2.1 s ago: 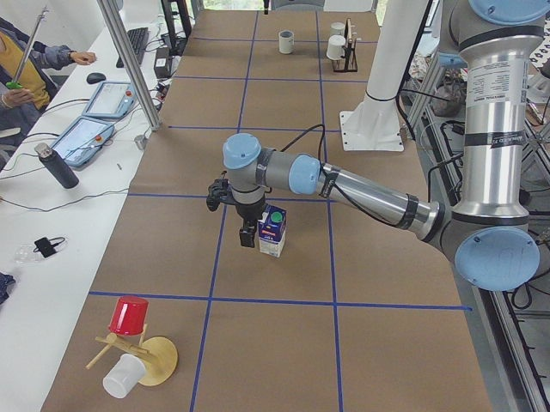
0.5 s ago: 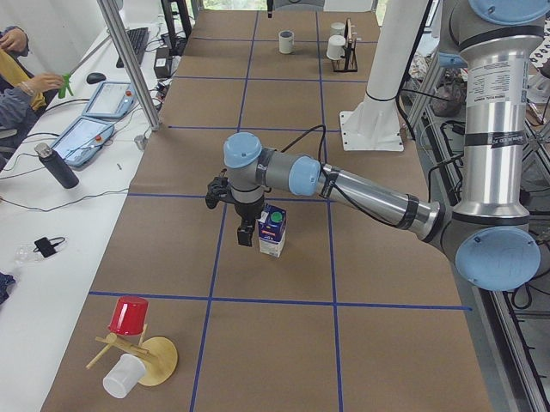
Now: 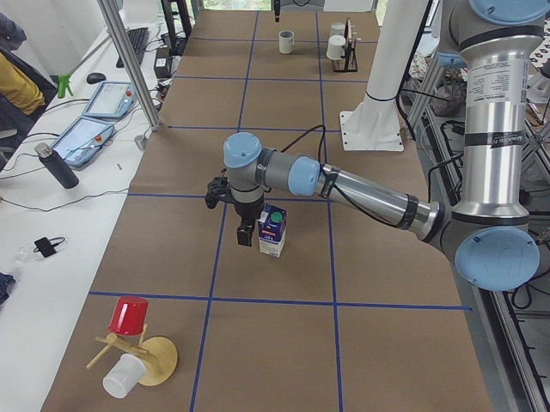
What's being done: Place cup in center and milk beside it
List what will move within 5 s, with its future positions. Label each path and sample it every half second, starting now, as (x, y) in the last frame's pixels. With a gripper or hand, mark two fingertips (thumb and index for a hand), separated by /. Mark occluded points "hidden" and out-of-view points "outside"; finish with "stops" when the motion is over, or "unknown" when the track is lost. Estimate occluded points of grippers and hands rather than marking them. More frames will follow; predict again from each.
white mug: (286, 42) (286, 42) (286, 42) (285, 42) (285, 43) (280, 45) (266, 51) (258, 71) (253, 92) (250, 104) (248, 113)
hand on the left: outside outside (22, 128)/(27, 134) (21, 128)/(27, 134) (20, 127)/(27, 134) (20, 128)/(27, 134) (23, 129)/(27, 135) (32, 117)/(37, 122) (41, 105)/(46, 109) outside outside
robot's right gripper: (278, 24)/(278, 17) (286, 30)/(284, 23) (287, 35)/(285, 28) (287, 38)/(285, 31) (286, 38)/(286, 35) (284, 35)/(284, 35) (270, 35)/(270, 35) (259, 62)/(259, 62) (254, 82)/(254, 82) (250, 95)/(250, 94) (249, 105)/(249, 105)

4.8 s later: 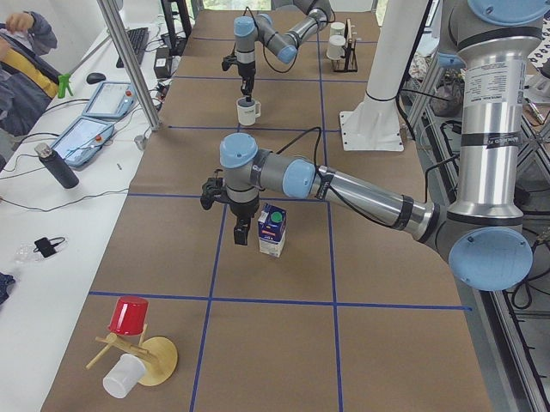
hand on the right: (10, 28)/(7, 21) outside outside outside (57, 74)/(65, 75) stops
robot's left gripper: (244, 243)/(251, 218) (243, 244)/(249, 219) (243, 245)/(249, 220) (241, 241)/(247, 216) (243, 228)/(242, 204) (258, 232)/(250, 209) (264, 228)/(245, 209) (275, 235)/(253, 219) (281, 233)/(258, 218) stops
robot's right gripper: (248, 101)/(249, 101) (249, 109)/(249, 109) (248, 110)/(249, 109) (245, 108)/(249, 101) (245, 91)/(250, 84) (248, 84)/(253, 77) (250, 80)/(255, 73) (251, 77)/(256, 70) (252, 69)/(257, 63) stops

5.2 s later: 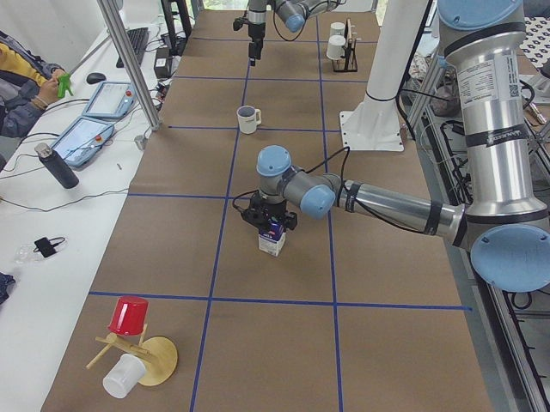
blue and white milk carton: (272, 231) (272, 231) (259, 206) (244, 179) (233, 153) (227, 129) (227, 120) (231, 123) (235, 127) stops
robot's left gripper: (284, 230)/(261, 217) (284, 230)/(262, 217) (276, 220)/(260, 210) (252, 182)/(237, 174) (235, 139)/(221, 134) (229, 115)/(214, 111) (234, 111)/(220, 109) (239, 117)/(225, 115) (244, 115)/(224, 111) (246, 107)/(225, 101) (241, 122)/(227, 107)
robot's right gripper: (253, 67)/(258, 61) (253, 67)/(258, 61) (253, 67)/(258, 61) (253, 59)/(258, 53) (259, 38)/(263, 31) (267, 28)/(269, 21) stops

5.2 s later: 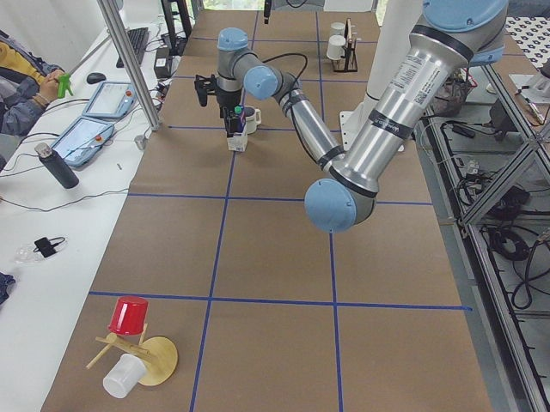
hand on the left: (54, 79)/(60, 84) outside outside outside outside (18, 38)/(23, 30) (32, 54)/(38, 52) (46, 70)/(53, 74) (43, 67)/(49, 71) (10, 33)/(15, 25) (10, 33)/(15, 25)
hand on the right: (58, 76)/(65, 74) (57, 76)/(65, 74) (57, 76)/(65, 74) (57, 76)/(64, 75) (57, 76)/(65, 75) (57, 77)/(66, 76) (59, 77)/(67, 79) (61, 78)/(68, 82) stops
robot's left gripper: (232, 134)/(224, 116) (213, 176)/(221, 158) (231, 227)/(244, 207) (249, 231)/(261, 208) (251, 228)/(262, 204) (243, 221)/(254, 197) (238, 210)/(247, 186) (238, 217)/(245, 193) (240, 225)/(245, 203) (242, 222)/(247, 200) (242, 221)/(247, 198)

